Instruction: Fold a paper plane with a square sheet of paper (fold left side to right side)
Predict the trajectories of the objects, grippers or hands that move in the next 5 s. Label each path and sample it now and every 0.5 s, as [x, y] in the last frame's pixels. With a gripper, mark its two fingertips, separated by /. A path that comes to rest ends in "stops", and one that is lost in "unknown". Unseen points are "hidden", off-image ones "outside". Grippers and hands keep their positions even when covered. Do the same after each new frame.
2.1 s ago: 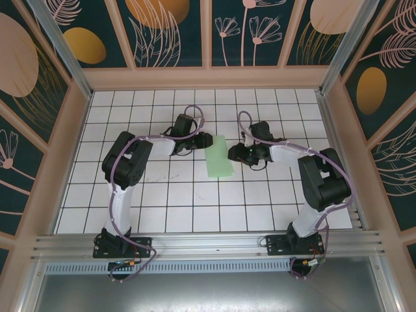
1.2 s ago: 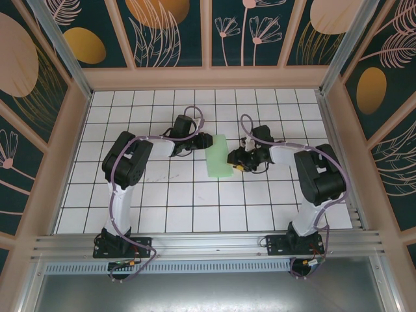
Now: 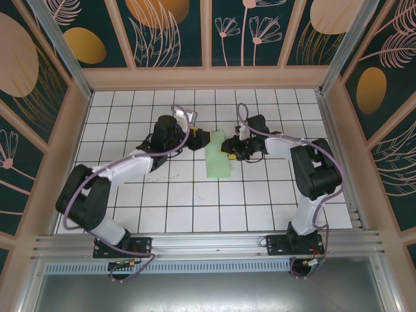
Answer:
robot's left gripper: [202, 131]/[211, 134] [215, 165]/[226, 171] [223, 168]/[236, 176] [218, 164]/[229, 172] [222, 167]/[226, 169] [224, 168]/[225, 168] [221, 163]/[221, 163] [213, 163]/[214, 163] [210, 162]/[210, 163] stops
robot's right gripper: [220, 151]/[226, 155] [219, 147]/[224, 151] [219, 148]/[224, 152] [219, 148]/[224, 151] [220, 147]/[225, 151] [221, 140]/[228, 144] [237, 147]/[238, 148] [227, 171]/[228, 171] stops

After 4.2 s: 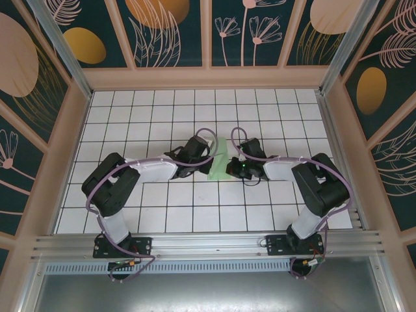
robot's left gripper: [209, 161]/[209, 161] [209, 159]/[209, 159] [208, 161]/[209, 161] [207, 161]/[208, 161] [208, 162]/[208, 162] [208, 162]/[208, 162] [208, 162]/[208, 162] [208, 162]/[209, 162] [205, 154]/[210, 156] [215, 172]/[219, 173] [215, 174]/[218, 174]
robot's right gripper: [228, 171]/[228, 171] [228, 171]/[228, 171] [228, 171]/[228, 171] [228, 171]/[228, 171] [228, 170]/[228, 170] [220, 155]/[220, 155] [214, 156]/[214, 156] [217, 161]/[217, 161] stops

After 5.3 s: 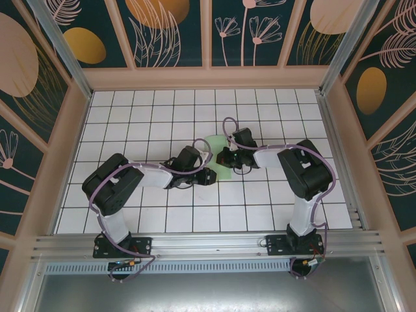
robot's right gripper: [217, 161]/[217, 161] [217, 161]/[217, 161] [217, 161]/[217, 161] [217, 161]/[217, 161] [217, 161]/[217, 161] [216, 156]/[216, 156] [214, 166]/[214, 166] [216, 165]/[216, 165] [226, 158]/[226, 158] [230, 151]/[230, 151] [218, 160]/[218, 161]

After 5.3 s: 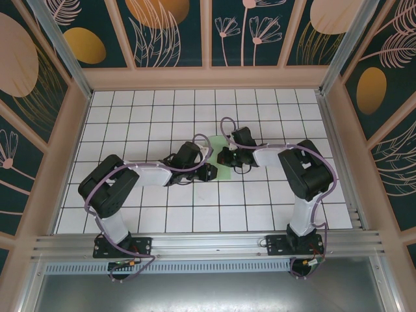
light green paper: [218, 158] [218, 158] [218, 158] [218, 158] [218, 158] [218, 157] [218, 157] [218, 156] [220, 149] [224, 133] [223, 117]
robot's left gripper: [214, 172]/[217, 173] [215, 175]/[218, 176] [213, 176]/[217, 176] [210, 179]/[213, 179] [201, 178]/[206, 178] [206, 159]/[214, 159] [212, 158]/[212, 158] [208, 157]/[209, 157] [204, 156]/[209, 156] [189, 142]/[203, 140] [205, 126]/[206, 127]
robot's right gripper: [218, 161]/[219, 161] [218, 161]/[219, 161] [218, 161]/[219, 161] [219, 161]/[219, 161] [219, 160]/[219, 160] [229, 149]/[236, 151] [229, 156]/[241, 160] [219, 155]/[228, 159] [215, 158]/[218, 159] [226, 135]/[226, 135] [227, 123]/[227, 123]

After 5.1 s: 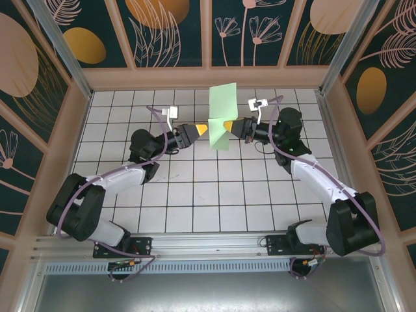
light green paper: [222, 115] [217, 115] [213, 122] [208, 129] [198, 154] [201, 165] [213, 166] stops
robot's left gripper: [206, 126]/[206, 127] [210, 128]/[208, 129] [211, 131]/[211, 131] [203, 142]/[203, 142] [189, 167]/[189, 167] [201, 174]/[205, 175] [216, 164]/[228, 167] [192, 149]/[204, 147] [197, 161]/[207, 158] [199, 166]/[208, 163] [202, 168]/[204, 167]
robot's right gripper: [225, 124]/[225, 123] [220, 123]/[220, 123] [221, 125]/[222, 124] [254, 129]/[268, 132] [270, 136]/[287, 142] [270, 139]/[288, 145] [256, 146]/[271, 151] [224, 147]/[235, 151] [217, 146]/[227, 150] [217, 147]/[227, 151] [221, 144]/[233, 145]

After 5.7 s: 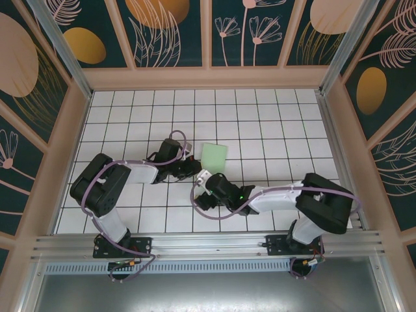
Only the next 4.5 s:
robot's left gripper: [202, 169]/[203, 169] [203, 169]/[203, 169] [201, 170]/[203, 169] [198, 152]/[204, 150] [215, 147]/[219, 147] [215, 152]/[218, 152] stops
robot's right gripper: [198, 196]/[210, 182] [200, 186]/[206, 179] [205, 180]/[205, 180] [209, 181]/[210, 181] [209, 179]/[210, 179] [216, 174]/[217, 174] [220, 172]/[220, 172] stops

